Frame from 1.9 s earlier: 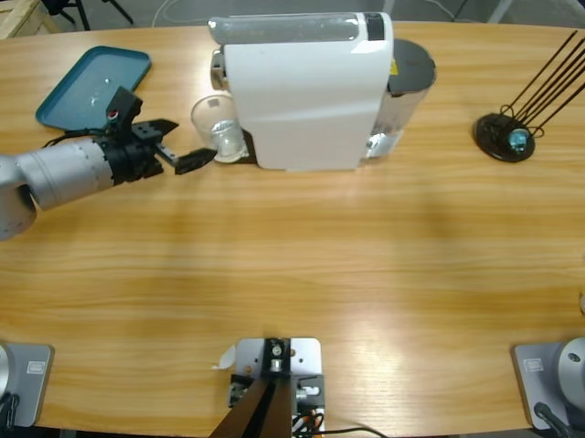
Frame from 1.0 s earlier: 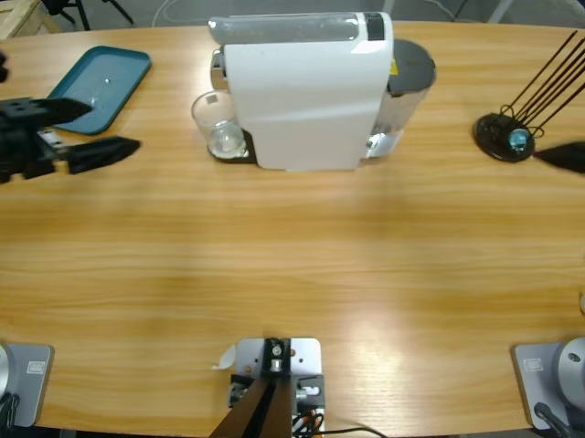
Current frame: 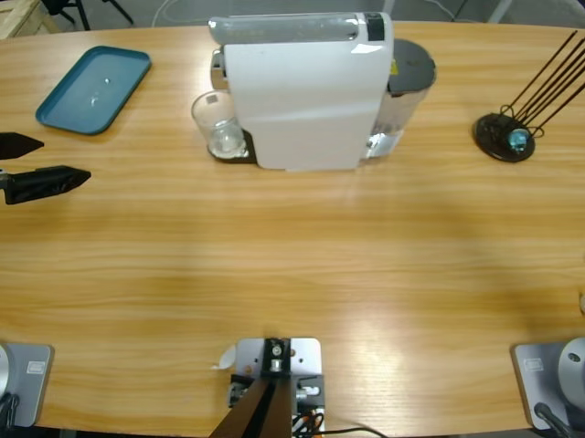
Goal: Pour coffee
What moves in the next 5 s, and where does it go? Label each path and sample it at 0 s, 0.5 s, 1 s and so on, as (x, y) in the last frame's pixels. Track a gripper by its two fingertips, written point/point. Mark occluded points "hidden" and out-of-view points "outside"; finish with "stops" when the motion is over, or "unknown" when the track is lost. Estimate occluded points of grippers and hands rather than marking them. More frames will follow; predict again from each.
left gripper: (91, 174)/(45, 144) (93, 176)/(47, 145) (93, 176)/(48, 146) (93, 176)/(48, 146) (94, 176)/(48, 146) (95, 177)/(48, 146) (97, 177)/(49, 145) (99, 174)/(50, 141) (103, 165)/(55, 133) (106, 158)/(57, 125) (103, 161)/(56, 124)
right gripper: outside (375, 4)/(378, 2) (369, 16)/(373, 13) (371, 16)/(374, 13) outside outside outside outside (520, 218)/(568, 142) (486, 217)/(532, 145) (475, 216)/(521, 147)

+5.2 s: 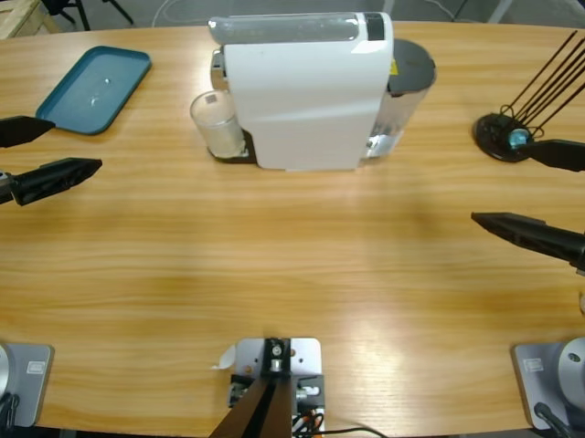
clear glass cup: (218, 124) (218, 124) (218, 124) (218, 124) (218, 124) (218, 124) (218, 124) (218, 124) (217, 123) (179, 118) (85, 73)
left gripper: (102, 162)/(56, 124) (102, 160)/(56, 123) (102, 159)/(56, 122) (109, 157)/(62, 120) (147, 138)/(99, 105) (217, 148)/(177, 118) (231, 144)/(193, 116) (245, 139)/(209, 112) (243, 132)/(212, 112) (205, 126)/(175, 110) (109, 70)/(79, 65)
right gripper: (471, 215)/(516, 148) (465, 215)/(511, 149) (462, 216)/(507, 150) (461, 216)/(506, 151) (461, 216)/(506, 151) (457, 217)/(502, 153) (457, 217)/(501, 154) (454, 219)/(498, 156) (449, 221)/(493, 159) stops

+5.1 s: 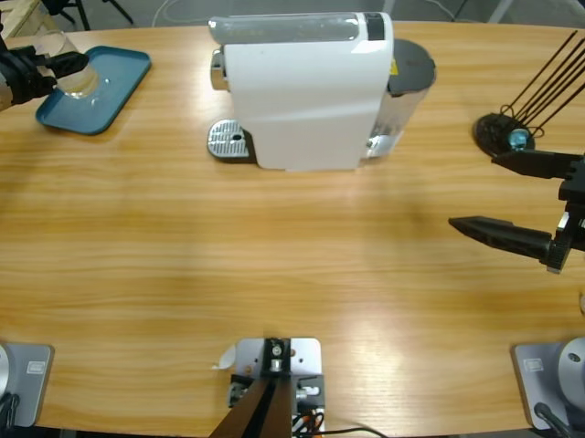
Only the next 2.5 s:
clear glass cup: (66, 64) (74, 84) (74, 93) stops
left gripper: (90, 58)/(60, 57) (96, 79)/(67, 76) (92, 89)/(60, 84) (104, 128)/(71, 113) (120, 177)/(88, 149) (109, 171)/(74, 138)

